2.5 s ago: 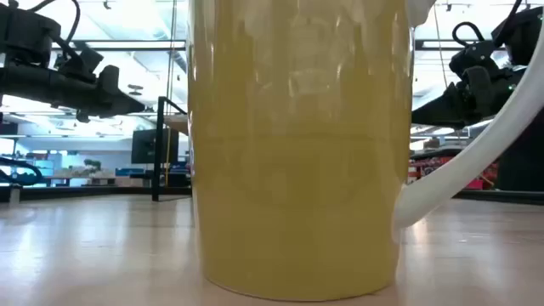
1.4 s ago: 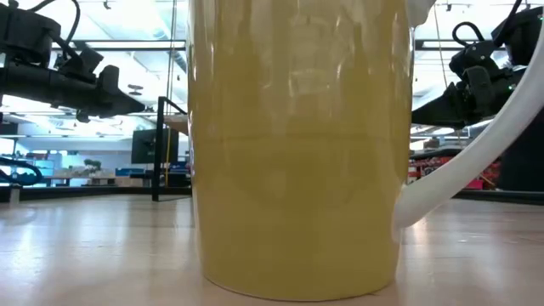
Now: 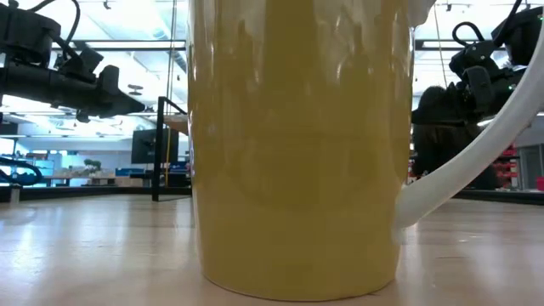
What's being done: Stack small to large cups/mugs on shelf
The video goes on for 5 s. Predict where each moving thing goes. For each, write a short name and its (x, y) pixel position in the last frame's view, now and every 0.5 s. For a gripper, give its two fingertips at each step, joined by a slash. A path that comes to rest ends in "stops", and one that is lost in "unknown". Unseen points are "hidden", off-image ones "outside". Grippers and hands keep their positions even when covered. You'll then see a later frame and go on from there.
robot's left gripper: (143, 110)/(144, 109) (143, 108)/(144, 107) (144, 105)/(144, 104) (144, 103)/(145, 101) (117, 8)/(116, 7) outside outside (133, 3)/outside (133, 52)/(134, 49) (65, 82)/(66, 81) (62, 86)/(63, 84)
robot's right gripper: (407, 119)/(407, 122) (407, 119)/(407, 122) (402, 75)/(402, 84) (419, 21)/(415, 33) outside outside outside outside outside outside outside

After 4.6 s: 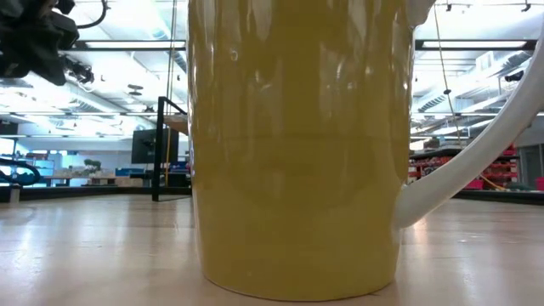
red textured cup: hidden hidden hidden hidden hidden hidden hidden hidden hidden (488, 122) (400, 129)
robot's left gripper: (62, 85)/(63, 84) (61, 86)/(63, 84) (61, 88)/(63, 86) (61, 88)/(63, 86) (61, 88)/(63, 86) (61, 88)/(63, 86) (62, 88)/(65, 85) (67, 87)/(70, 84) (70, 86)/(72, 84) (83, 81)/(84, 80) (83, 81)/(84, 80)
robot's right gripper: outside outside outside outside outside outside outside outside outside (502, 89)/(503, 89) (419, 119)/(419, 119)

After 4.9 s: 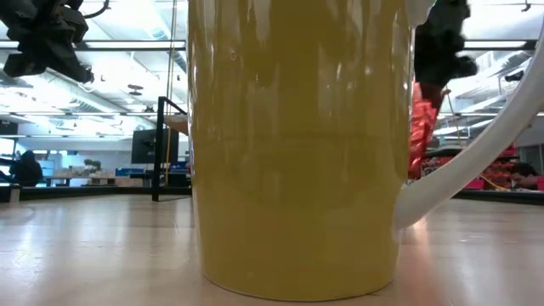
red textured cup: (400, 129) hidden hidden hidden hidden hidden hidden (392, 134) (388, 148) (386, 159) (385, 161)
robot's right gripper: (423, 109)/(423, 109) (390, 119)/(390, 119) (376, 91)/(376, 91) (308, 74)/(308, 74) (244, 76)/(244, 76) (287, 85)/(287, 85) (367, 84)/(367, 84) (393, 108)/(394, 108) (386, 117)/(386, 117) (390, 129)/(391, 129) (388, 128)/(390, 130)

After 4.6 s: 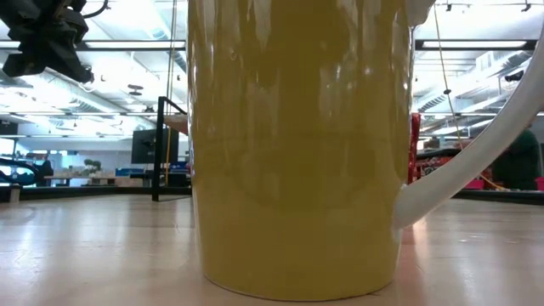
red textured cup: (386, 161) (385, 161) (384, 162) (383, 162) (383, 162) (383, 162) (388, 162) (407, 162) stops
blue cloth: hidden hidden hidden hidden hidden hidden hidden (447, 207) (471, 213) (494, 235) (534, 241)
robot's right gripper: (390, 129)/(390, 130) (388, 128)/(390, 130) (343, 75)/(346, 81) (323, 118)/(323, 124) (298, 162)/(298, 165) (313, 193)/(312, 195) (344, 189)/(344, 190) (425, 180)/(425, 180) outside outside outside

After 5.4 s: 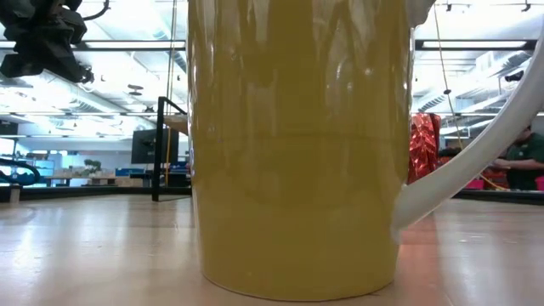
robot's left gripper: (79, 82)/(81, 80) (78, 83)/(80, 80) (101, 45)/(101, 40) outside outside outside outside outside outside outside outside
robot's right gripper: outside outside outside outside/(436, 8) outside outside outside outside outside stops

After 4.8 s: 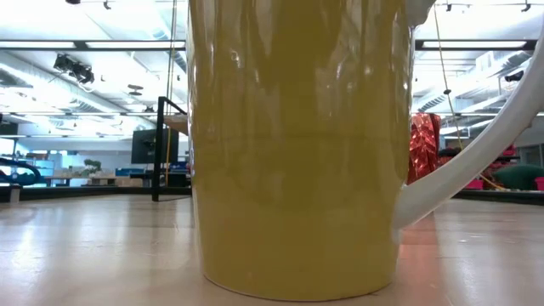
robot's left gripper: outside outside outside outside outside outside outside outside outside outside (99, 75)/(99, 75)

